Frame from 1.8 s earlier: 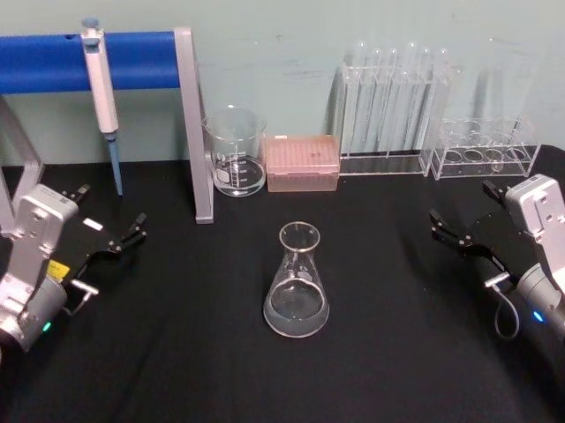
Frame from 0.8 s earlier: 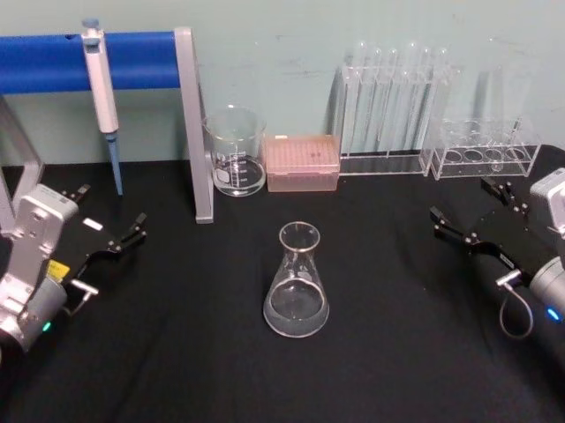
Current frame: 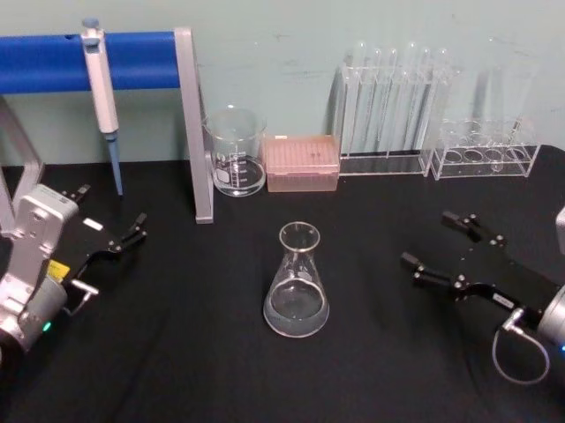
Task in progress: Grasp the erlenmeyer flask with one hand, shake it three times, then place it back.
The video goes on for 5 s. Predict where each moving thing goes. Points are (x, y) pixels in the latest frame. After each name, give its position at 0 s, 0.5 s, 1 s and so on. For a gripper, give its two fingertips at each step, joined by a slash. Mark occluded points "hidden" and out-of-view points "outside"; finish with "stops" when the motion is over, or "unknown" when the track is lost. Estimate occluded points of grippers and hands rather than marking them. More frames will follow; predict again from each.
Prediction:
robot's right gripper: (408, 259)/(447, 219) (365, 277)/(396, 232) (335, 287)/(359, 240) (314, 284)/(336, 238) (296, 277)/(318, 232) (287, 274)/(310, 230) (283, 272)/(304, 227) (281, 273)/(302, 228) (281, 273)/(303, 228) (282, 273)/(303, 228) (282, 268)/(300, 231)

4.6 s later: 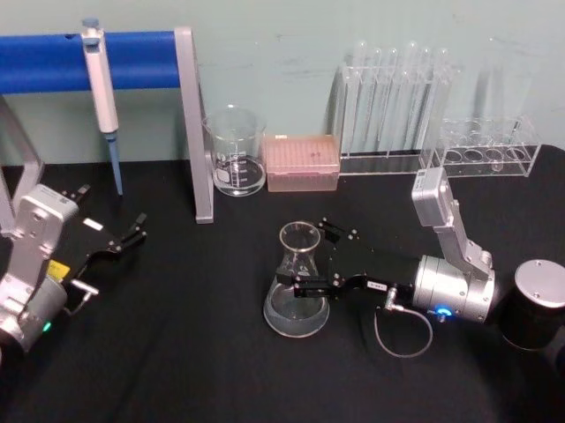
glass erlenmeyer flask: (297, 285) (297, 284) (298, 283) (299, 282) (309, 256) (337, 201) (362, 154) (345, 163) (287, 196) (252, 219) (340, 172)
robot's right gripper: (282, 273)/(303, 228) (283, 266)/(299, 233) (287, 260)/(296, 239) (287, 260)/(296, 239) (298, 235)/(309, 215) (336, 154)/(353, 138) (362, 118)/(383, 105) (355, 123)/(376, 108) (265, 171)/(281, 149) (244, 187)/(258, 163) (336, 139)/(354, 121)

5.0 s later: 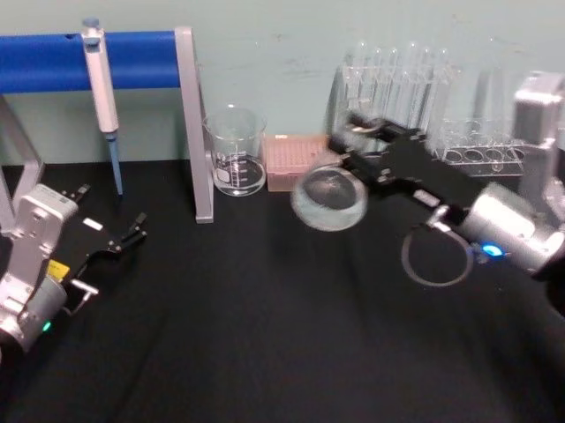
glass erlenmeyer flask: (340, 172) (395, 165) (419, 167) (317, 203) (270, 221) (347, 186) (403, 167) (383, 172) (323, 191) (298, 204) (295, 210)
robot's right gripper: (336, 139)/(354, 121) (444, 125)/(467, 114) (413, 130)/(434, 117) (290, 173)/(305, 153) (261, 190)/(275, 167) (338, 149)/(356, 131) (424, 128)/(445, 115) (383, 136)/(403, 121) (308, 162)/(324, 143) (283, 175)/(298, 155) (282, 176)/(297, 155)

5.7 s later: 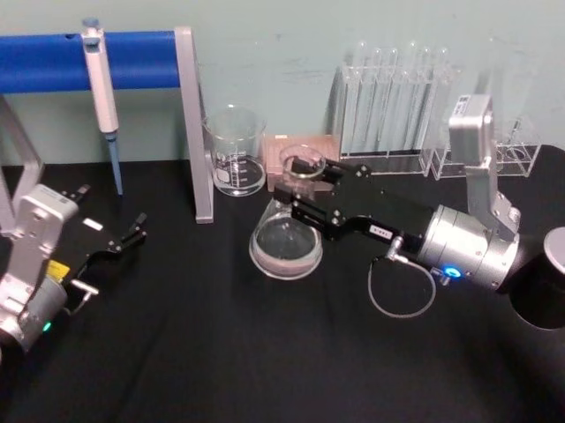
glass erlenmeyer flask: (290, 219) (293, 248) (298, 266) (300, 276) (298, 280) (298, 281) stops
robot's right gripper: (282, 188)/(296, 167) (283, 219)/(296, 199) (287, 239)/(298, 220) (287, 249)/(299, 230) (285, 254)/(297, 235) (284, 256)/(296, 238) (284, 258)/(296, 239) (284, 259)/(296, 240) (281, 267)/(299, 237) (278, 272)/(303, 231) (278, 271)/(303, 230)

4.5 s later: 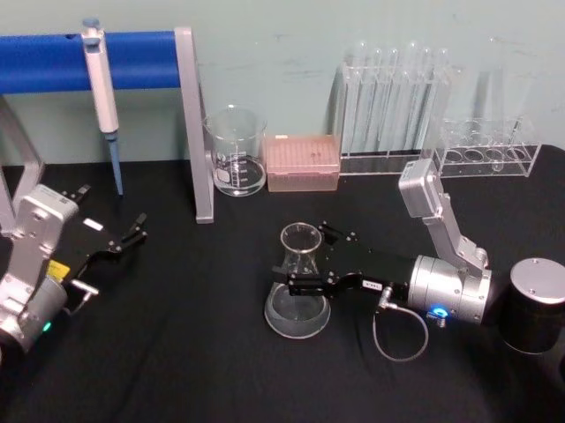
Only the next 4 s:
robot's right gripper: (278, 272)/(303, 231) (278, 271)/(303, 230) (285, 280)/(310, 239) (315, 292)/(339, 251) (363, 244)/(397, 209) (370, 209)/(413, 185) (370, 223)/(413, 203) stops

